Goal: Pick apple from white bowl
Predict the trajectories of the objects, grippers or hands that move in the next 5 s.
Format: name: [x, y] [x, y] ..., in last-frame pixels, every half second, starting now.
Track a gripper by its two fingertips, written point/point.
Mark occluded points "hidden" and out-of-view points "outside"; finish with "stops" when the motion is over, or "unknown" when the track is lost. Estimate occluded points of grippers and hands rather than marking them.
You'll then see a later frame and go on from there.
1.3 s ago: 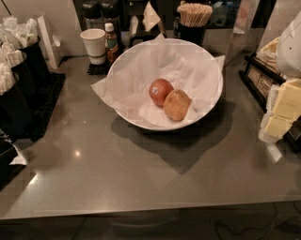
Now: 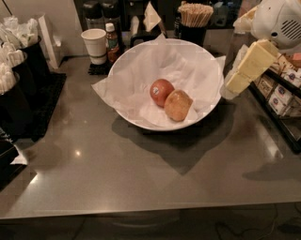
robot gripper: [226, 95]/[235, 26] [227, 95]/[239, 27] [214, 99]/[228, 37] [195, 104]/[211, 51] [183, 112]/[199, 64] [174, 115]/[188, 75] [170, 118]/[183, 81] [167, 120]/[180, 84] [165, 121]/[178, 89] [163, 121]/[177, 93] [167, 120]/[180, 93]

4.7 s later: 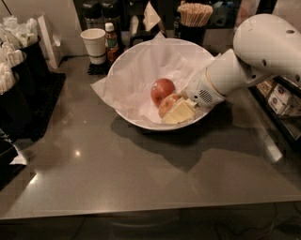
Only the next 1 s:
yellow-red apple: [172, 107] [176, 105] [181, 102]
robot gripper: [163, 121]/[177, 95] [169, 120]/[182, 93] [175, 119]/[186, 91]

